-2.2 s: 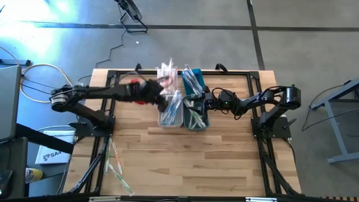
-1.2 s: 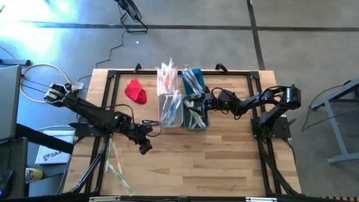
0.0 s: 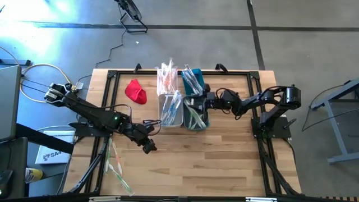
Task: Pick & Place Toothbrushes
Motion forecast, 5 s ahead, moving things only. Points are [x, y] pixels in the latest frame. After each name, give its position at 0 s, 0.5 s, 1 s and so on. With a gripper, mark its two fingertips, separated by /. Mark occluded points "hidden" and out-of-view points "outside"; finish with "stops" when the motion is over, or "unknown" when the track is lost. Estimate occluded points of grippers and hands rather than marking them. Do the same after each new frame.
orange wrapped toothbrush: [118, 158] [118, 158] [118, 158] [118, 158] [118, 158] [120, 158] [125, 152] [129, 149] [131, 149] stops
robot's left gripper: [154, 145]/[157, 149] [133, 146]/[139, 147] [114, 152]/[121, 152] [113, 156]/[120, 156] [116, 158]/[123, 158] [117, 159]/[124, 160] [128, 151]/[134, 152] [135, 145]/[141, 146] [135, 150]/[141, 150] [127, 167]/[131, 166] [123, 174]/[123, 174]

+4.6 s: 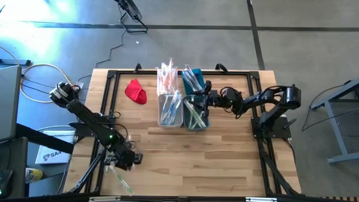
green wrapped toothbrush: [121, 180] [121, 180] [121, 180] [121, 180] [121, 179] [124, 178] [126, 177] [133, 176] [137, 175] stops
orange wrapped toothbrush: [131, 151] [131, 151] [131, 151] [131, 151] [131, 151] [132, 151] [132, 150] [142, 149] [156, 150] stops
green and white wrapped toothbrush: [108, 155] [108, 155] hidden hidden hidden hidden [125, 148] [140, 144] [155, 137] stops
robot's left gripper: [127, 170]/[130, 170] [120, 175]/[120, 175] [109, 171]/[109, 171] [107, 171]/[107, 171] [104, 168]/[104, 168] [108, 165]/[108, 165] [118, 160]/[119, 160] [133, 155]/[133, 155] [152, 144]/[152, 144] [149, 157]/[149, 157] [136, 170]/[137, 170]

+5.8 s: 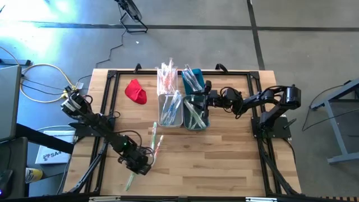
green wrapped toothbrush: [134, 175] [132, 174] [132, 174] [131, 172] [129, 171] [129, 171] [130, 171] [136, 170] [143, 167] [153, 157] [152, 155]
robot's left gripper: [137, 174]/[137, 174] [141, 167]/[141, 167] [134, 175]/[134, 175] [132, 171]/[132, 171] [135, 167]/[135, 167] [137, 169]/[137, 169] [126, 175]/[126, 175] [127, 170]/[127, 171] [142, 167]/[142, 167] [151, 156]/[151, 156] [145, 158]/[145, 158]

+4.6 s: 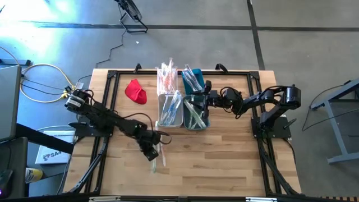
green wrapped toothbrush: [155, 155] [151, 155] [147, 155] stops
robot's left gripper: [151, 156]/[151, 156] [145, 158]/[145, 159] [141, 150]/[141, 150] [148, 130]/[148, 131] [148, 121]/[148, 121] [145, 114]/[145, 115] [143, 115]/[143, 115] [143, 116]/[143, 116] [143, 116]/[143, 116] [138, 107]/[138, 107] [133, 108]/[133, 108]
robot's right gripper: [190, 101]/[190, 93] [190, 101]/[190, 93] [190, 100]/[190, 93] [190, 98]/[191, 91] [190, 98]/[191, 91] [189, 99]/[191, 91] [190, 96]/[192, 89] [189, 97]/[192, 91] [189, 101]/[191, 95] [188, 104]/[190, 98] [184, 109]/[186, 102]

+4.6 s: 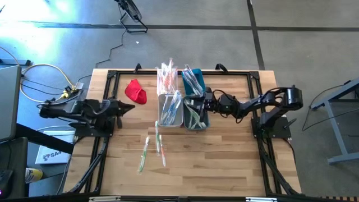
robot's left gripper: [136, 106]/[136, 106] [134, 110]/[134, 110] [134, 112]/[134, 112] [134, 114]/[134, 114] [139, 116]/[139, 116] [143, 119]/[143, 119] [147, 137]/[147, 137] [144, 141]/[144, 141] [143, 141]/[144, 142] [142, 140]/[146, 143] [142, 141]/[147, 145]
robot's right gripper: [188, 105]/[190, 98] [182, 111]/[184, 104] [180, 118]/[182, 111] [183, 114]/[185, 109] [184, 107]/[184, 107] [189, 106]/[189, 106] [191, 104]/[191, 104] stops

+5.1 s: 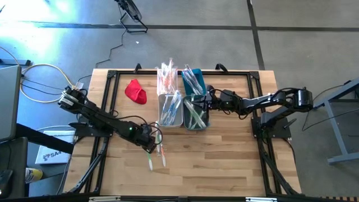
green wrapped toothbrush: [149, 154] [140, 149] [139, 133] [155, 115] [171, 104] [180, 103] [184, 104] [186, 104] stops
robot's left gripper: [142, 141]/[147, 145] [142, 140]/[143, 141] [144, 129]/[144, 129] [161, 107]/[161, 107] [174, 99]/[174, 100] [182, 100]/[182, 101] [185, 101]/[185, 101] [188, 103]/[188, 103] stops
robot's right gripper: [192, 103]/[192, 102] [192, 103]/[192, 102] [192, 103]/[192, 103] [192, 103]/[192, 102] [191, 102]/[191, 102] [191, 105]/[191, 102] [190, 112]/[190, 105] [183, 112]/[183, 106] [182, 114]/[182, 107] stops

